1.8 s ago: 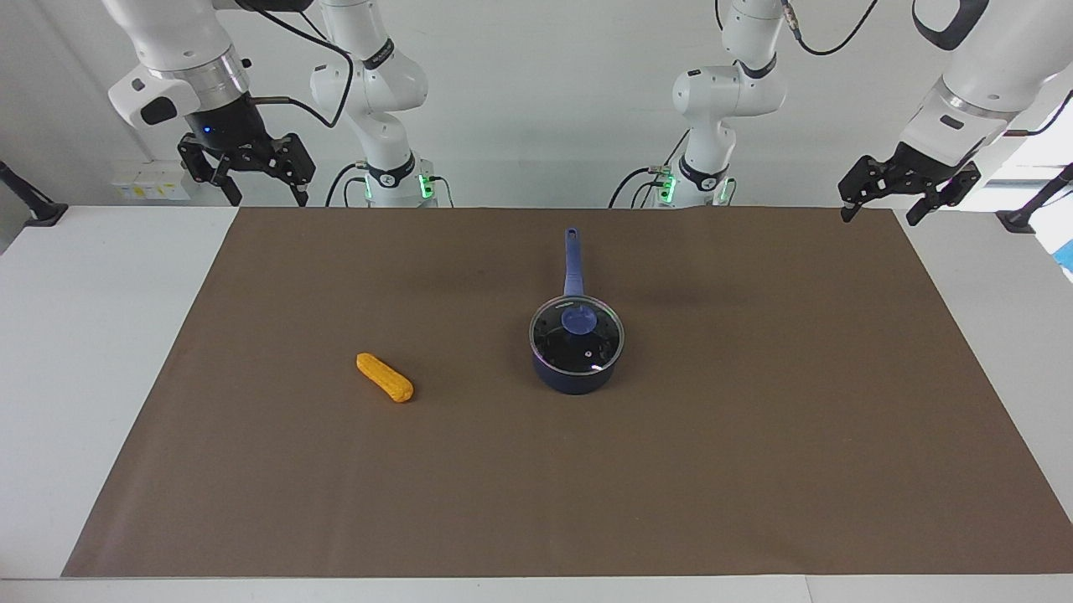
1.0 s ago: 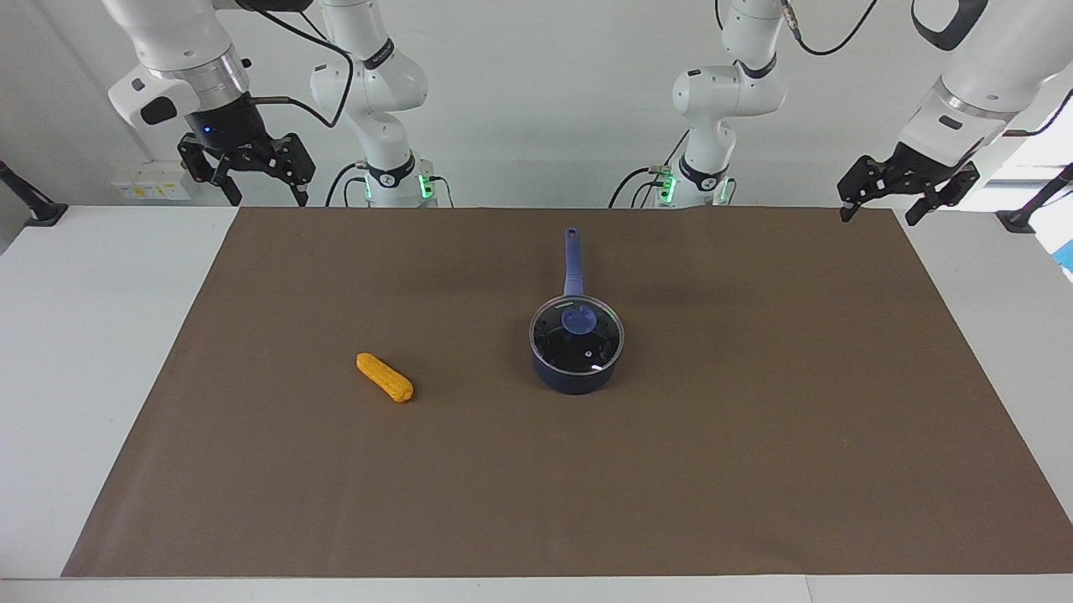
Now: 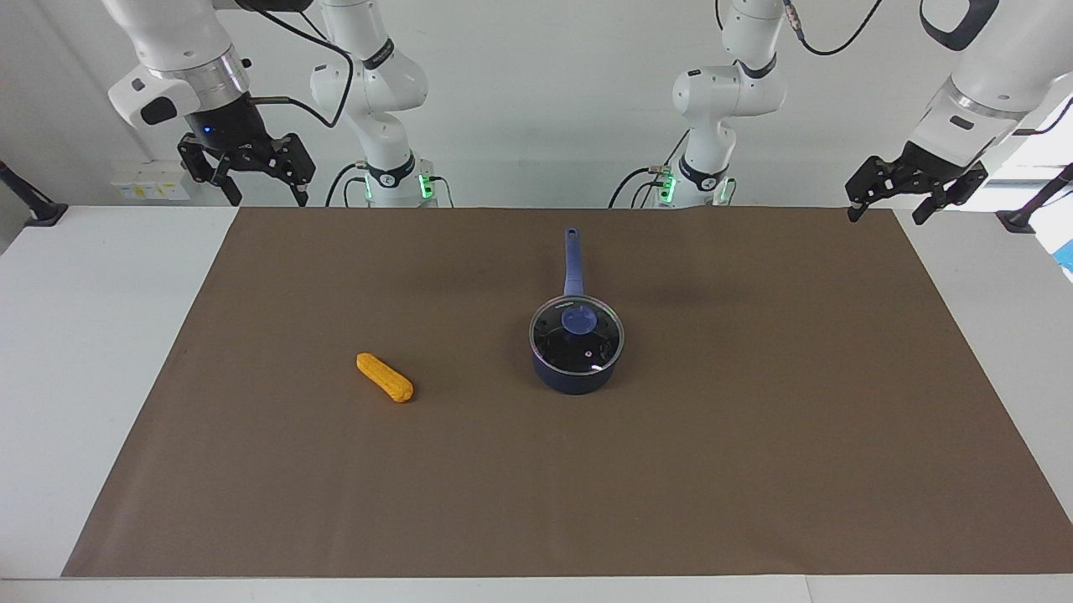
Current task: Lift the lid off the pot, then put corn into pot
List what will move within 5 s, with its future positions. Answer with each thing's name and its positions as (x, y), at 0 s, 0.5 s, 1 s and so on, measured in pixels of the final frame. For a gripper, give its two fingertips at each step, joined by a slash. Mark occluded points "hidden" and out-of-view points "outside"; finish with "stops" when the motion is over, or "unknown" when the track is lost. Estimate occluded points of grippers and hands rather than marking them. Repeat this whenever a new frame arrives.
robot's left gripper: (856, 217)/(917, 219) (856, 217)/(917, 219) (856, 217)/(917, 219) (856, 217)/(917, 219) (856, 217)/(917, 219) (856, 217)/(917, 219) (845, 217)/(907, 220) (778, 233)/(838, 237) (729, 249)/(788, 251) (677, 271)/(733, 269) (627, 306)/(677, 297)
robot's right gripper: (239, 201)/(301, 202) (239, 201)/(301, 202) (239, 201)/(301, 202) (239, 201)/(301, 202) (239, 201)/(301, 202) (239, 201)/(301, 202) (239, 201)/(301, 202) (239, 201)/(301, 202) (246, 202)/(308, 202) (263, 246)/(324, 240) (311, 332)/(364, 313)

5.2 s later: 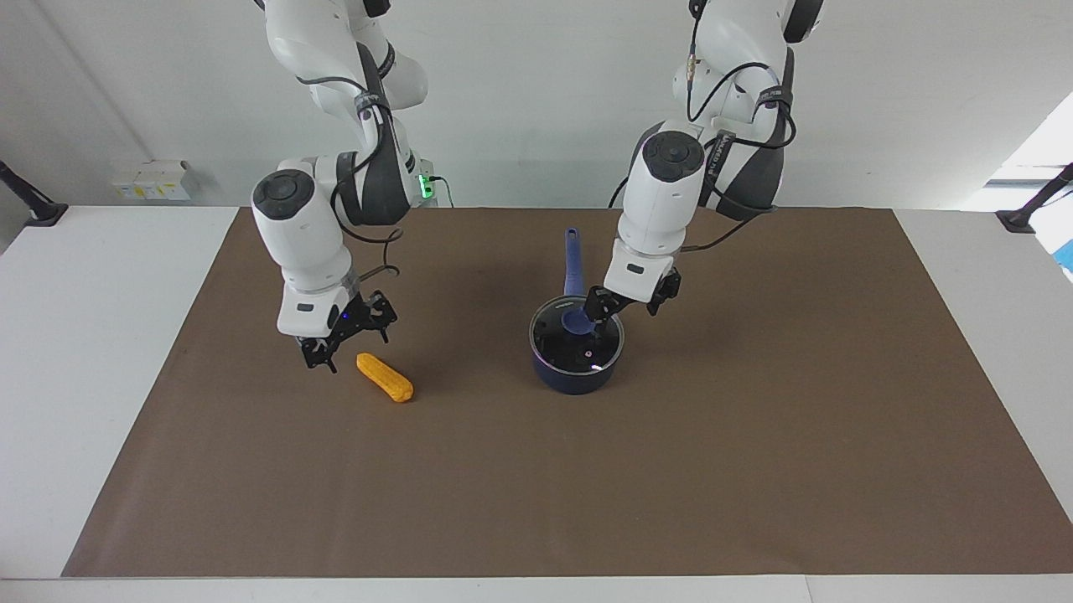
yellow corn cob: (384, 377) (384, 377) (384, 377) (389, 379) (391, 380) (391, 379) (400, 362) (420, 331) (488, 322) (548, 328) (567, 343)
glass lid with blue knob: (577, 333) (577, 333) (577, 333) (578, 334) (582, 334) (614, 332) (682, 323) (759, 308) (801, 282) (821, 275) (819, 301)
robot's left gripper: (604, 326)/(650, 312) (573, 325)/(620, 314) (558, 326)/(605, 316) (562, 328)/(600, 320) (565, 329)/(597, 322) (595, 322)/(630, 316) (679, 313)/(716, 308) (753, 294)/(791, 293) (796, 269)/(833, 272) (817, 262)/(853, 266) (814, 289)/(848, 292)
robot's right gripper: (334, 367)/(381, 340) (365, 401)/(402, 368) (370, 398)/(406, 366) (382, 392)/(398, 378) (383, 391)/(397, 379) (383, 391)/(397, 379) (383, 370)/(400, 359) (412, 336)/(433, 328) (477, 326)/(498, 320) (535, 332)/(555, 328) (557, 349)/(577, 344)

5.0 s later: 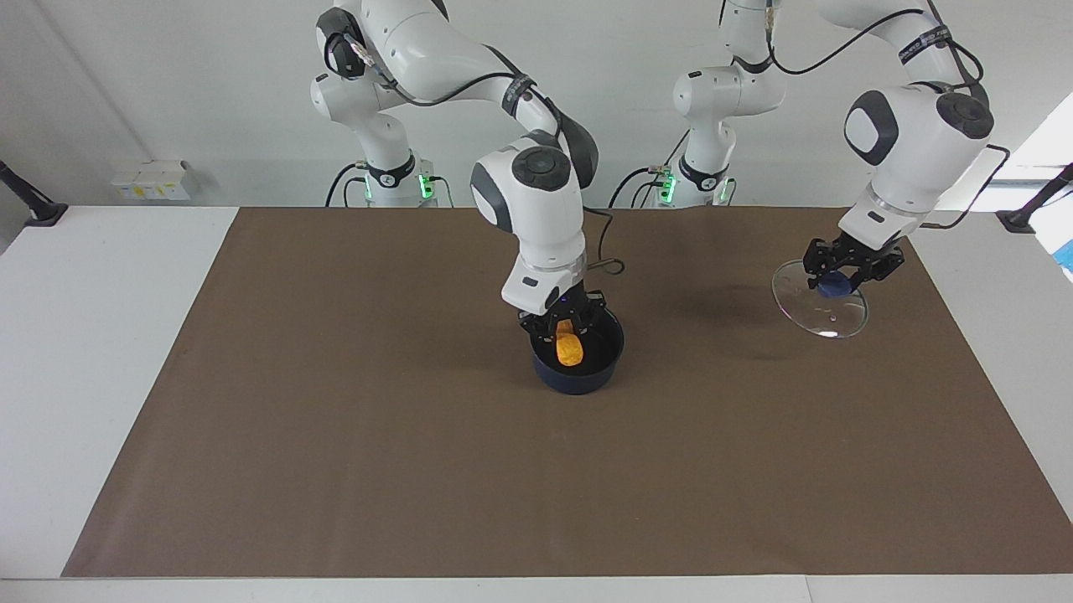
glass lid with blue knob: (820, 298) (811, 333) (801, 343) stops
robot's left gripper: (815, 286)/(849, 290) (806, 323)/(838, 325) (796, 332)/(834, 335) (814, 331)/(861, 330) (822, 313)/(871, 309) (828, 279)/(881, 276) (839, 245)/(893, 243) (825, 240)/(880, 239) (823, 222)/(879, 223) (825, 215)/(882, 217) (831, 215)/(887, 216)
robot's right gripper: (555, 347)/(575, 342) (562, 362)/(581, 357) (566, 356)/(584, 351) (564, 354)/(584, 349) (551, 354)/(596, 342) (513, 341)/(564, 331) (394, 306)/(451, 305) (304, 269)/(364, 273) (262, 202)/(326, 207) (257, 191)/(319, 197) (243, 192)/(306, 196)

